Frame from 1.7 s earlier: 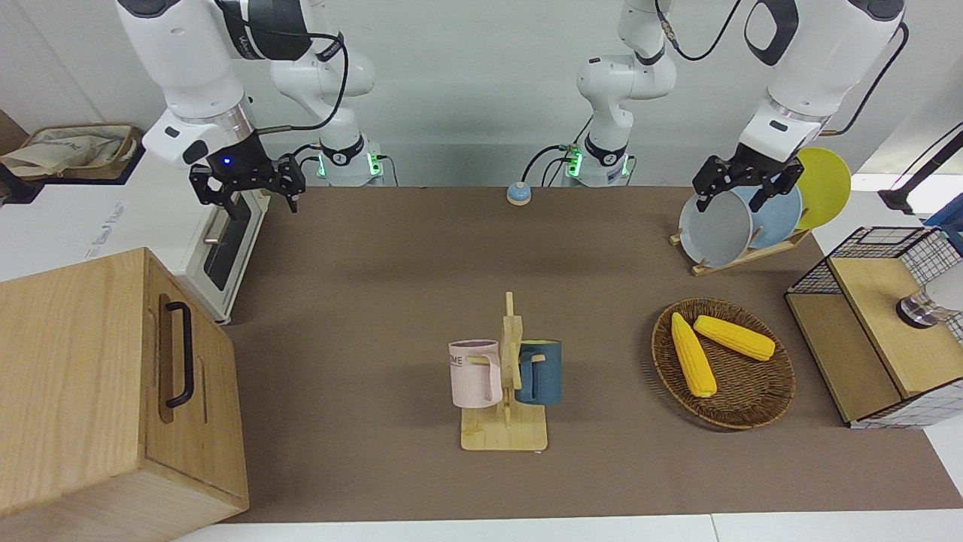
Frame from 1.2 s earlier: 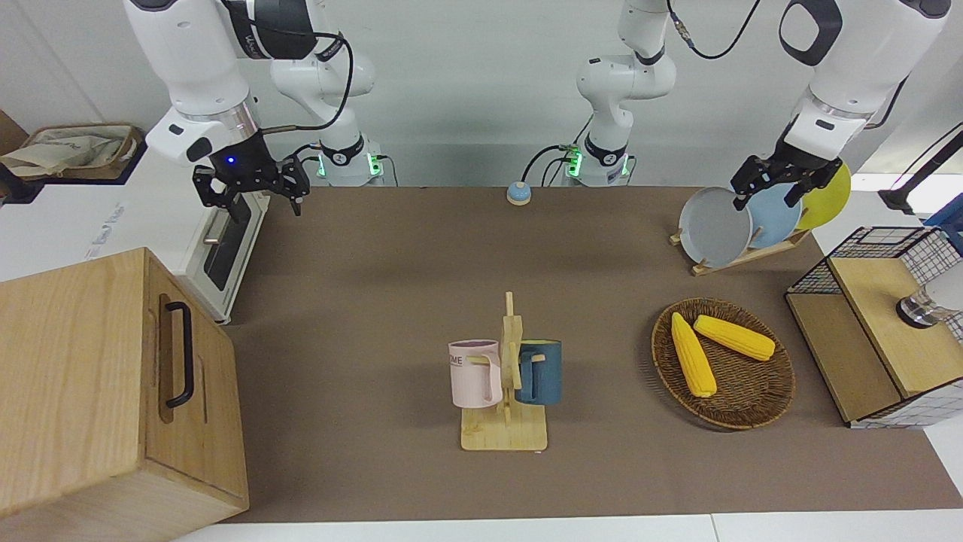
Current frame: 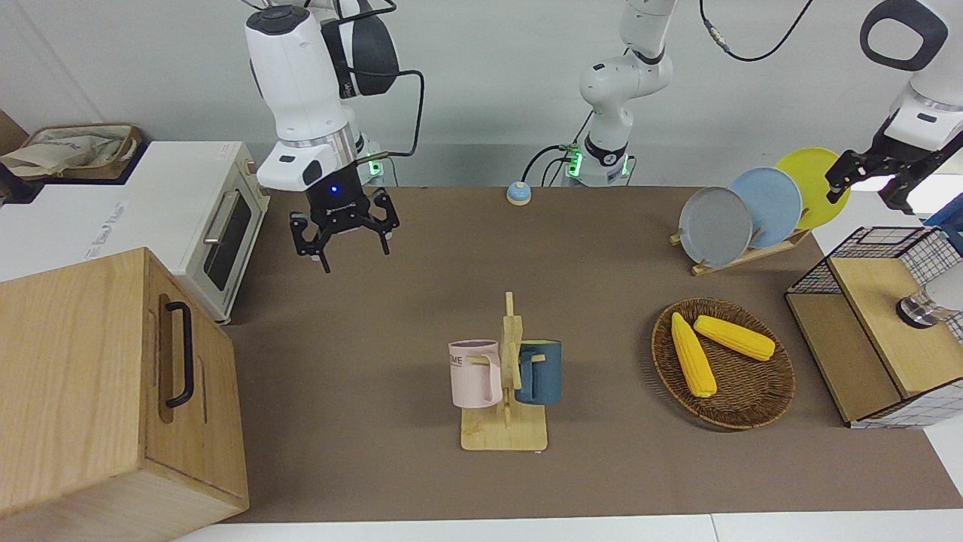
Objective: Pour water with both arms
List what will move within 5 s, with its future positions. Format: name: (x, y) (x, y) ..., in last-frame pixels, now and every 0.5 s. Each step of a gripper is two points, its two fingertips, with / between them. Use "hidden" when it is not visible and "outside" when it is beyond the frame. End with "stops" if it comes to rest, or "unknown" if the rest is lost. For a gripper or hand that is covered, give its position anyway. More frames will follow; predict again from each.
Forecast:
left gripper: (327, 273)/(387, 254) (362, 299)/(418, 280) (389, 323)/(437, 303) (411, 341)/(456, 319) (420, 357)/(463, 333) (426, 367)/(469, 342) (433, 373)/(469, 348) (435, 378)/(466, 350) (439, 379)/(465, 351) (445, 378)/(464, 352) (450, 376)/(462, 354)
right gripper: (831, 202)/(888, 200) (873, 203)/(924, 199) (892, 211)/(946, 212) (908, 227)/(958, 226) (918, 247)/(961, 241) (926, 263)/(961, 253) (931, 277)/(960, 262) (928, 287)/(958, 271) (927, 294)/(956, 276) stops

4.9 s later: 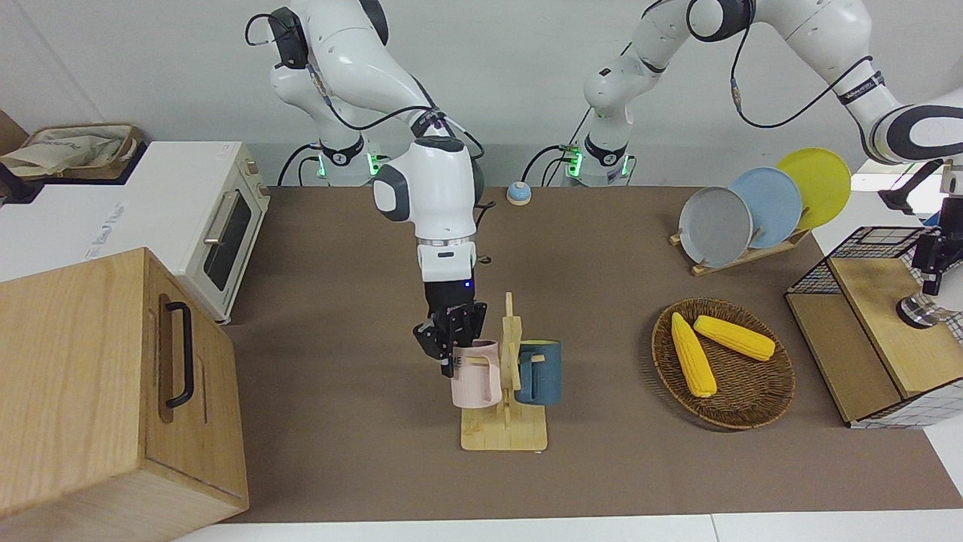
pink mug: (476, 373) (475, 372) (474, 371) (474, 370) (474, 370) (474, 369) (474, 368) (473, 367) (469, 367) (460, 364) (448, 360)
left gripper: (450, 376)/(462, 354) (451, 375)/(461, 355) (453, 374)/(461, 356) (454, 373)/(460, 357) (454, 373)/(460, 357) (454, 373)/(460, 357) (454, 372)/(460, 356) (453, 372)/(459, 355) (449, 372)/(456, 355) (440, 368)/(446, 352) (429, 363)/(435, 347)

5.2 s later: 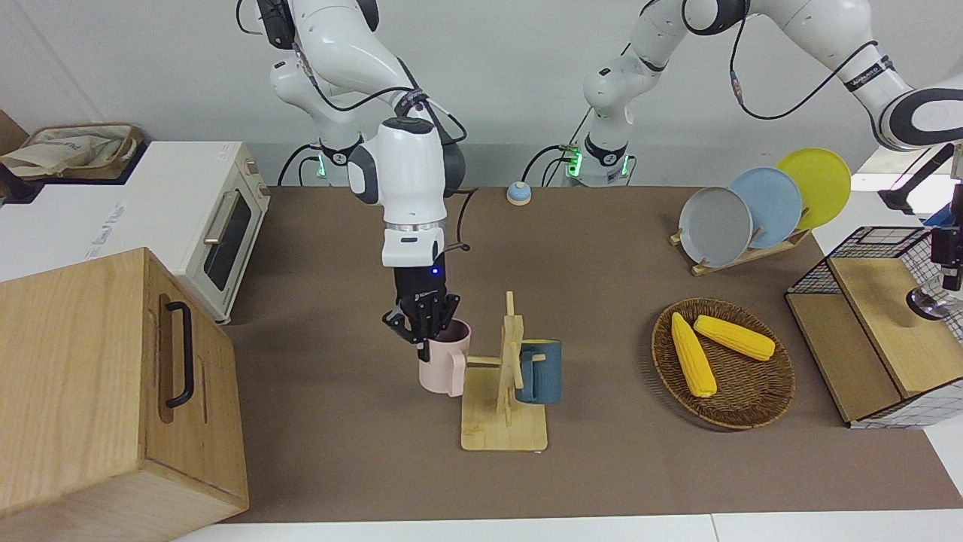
pink mug: (444, 358) (419, 342) (387, 328) (372, 311) (414, 285) (456, 260) (500, 233) (533, 230) (556, 251) (577, 279) (596, 298)
white bottle with silver cap: (943, 291) (942, 279) (942, 267) (941, 256) (935, 246) (928, 236) (915, 221) (890, 211) (854, 207) (816, 203) (787, 204)
left gripper: (424, 361)/(430, 345) (399, 345)/(405, 330) (366, 331)/(372, 316) (350, 313)/(357, 299) (393, 286)/(400, 273) (436, 258)/(443, 247) (481, 230)/(488, 220) (513, 227)/(521, 218) (538, 248)/(547, 239) (563, 276)/(572, 267) (584, 296)/(593, 287)
right gripper: (949, 292)/(960, 275) (949, 280)/(959, 264) (951, 267)/(960, 252) (950, 255)/(958, 240) (935, 249)/(947, 234) (920, 242)/(936, 227) (895, 235)/(918, 220) (862, 231)/(890, 214) (826, 226)/(858, 208) (789, 220)/(824, 203) (759, 219)/(798, 203)

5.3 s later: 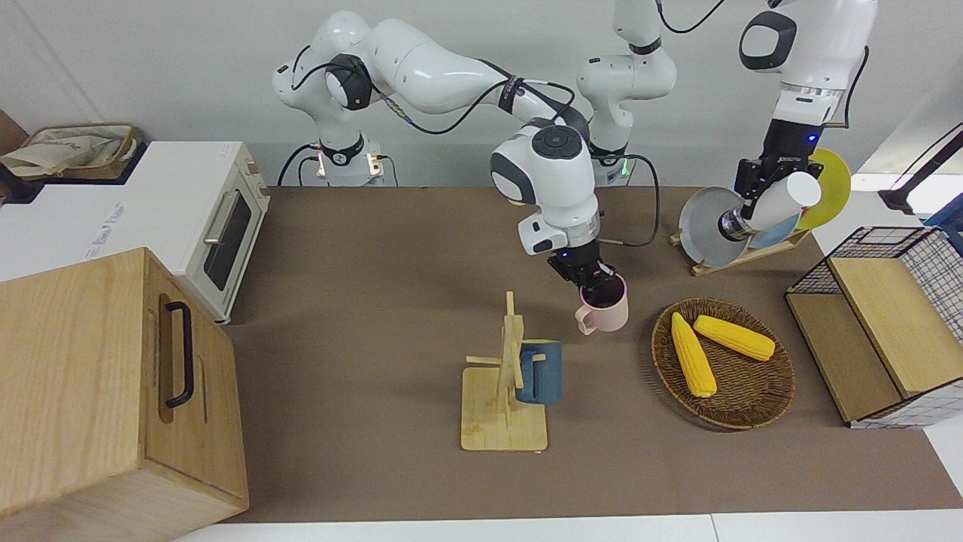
white bottle with silver cap: (772, 205) (738, 210) (733, 212) (731, 214) (719, 217) (712, 216) (692, 215) (670, 214) (648, 219) (633, 228) (627, 236)
left gripper: (593, 301)/(602, 292) (606, 288)/(615, 281) (603, 294)/(612, 286) (579, 287)/(621, 289) (572, 283)/(621, 291) (553, 270)/(604, 278) (454, 268)/(509, 267) (338, 265)/(397, 256) (260, 250)/(320, 240) (253, 233)/(313, 225) (239, 217)/(300, 209)
right gripper: (745, 220)/(785, 203) (712, 223)/(754, 209) (709, 223)/(751, 211) (705, 225)/(749, 212) (692, 227)/(737, 214) (685, 225)/(730, 213) (667, 223)/(712, 212) (646, 222)/(691, 213) (625, 225)/(671, 217) (611, 233)/(658, 227) (605, 239)/(652, 235)

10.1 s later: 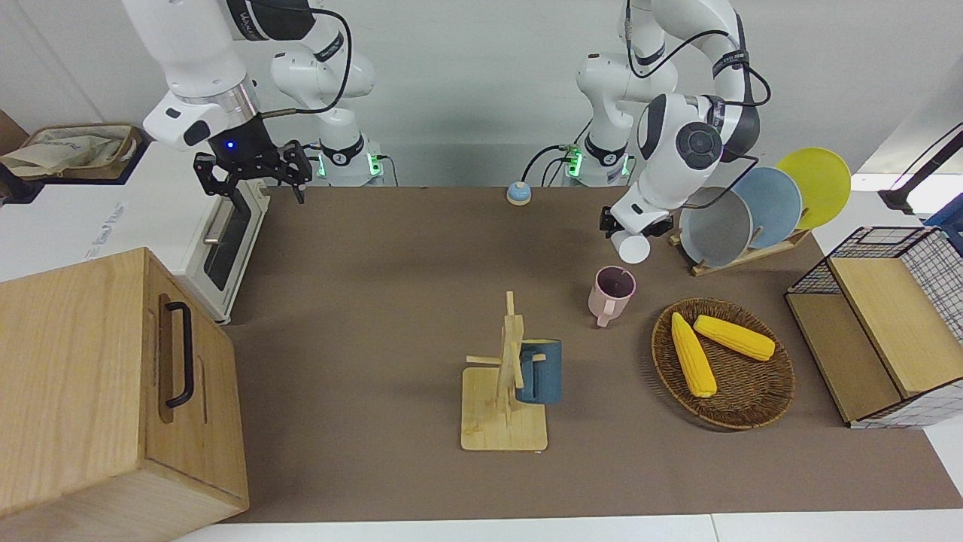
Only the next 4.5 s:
white bottle with silver cap: (630, 244) (630, 244) (631, 244) (632, 243) (639, 241) (657, 244) (696, 247) (750, 236) (827, 228) (897, 226)
right gripper: (608, 238)/(650, 242) (608, 238)/(650, 242) (608, 239)/(651, 242) (608, 241)/(653, 240) (615, 244)/(661, 238) (633, 252)/(678, 243) (672, 257)/(713, 245) (726, 250)/(764, 233) (801, 248)/(833, 226) (872, 248)/(898, 226)

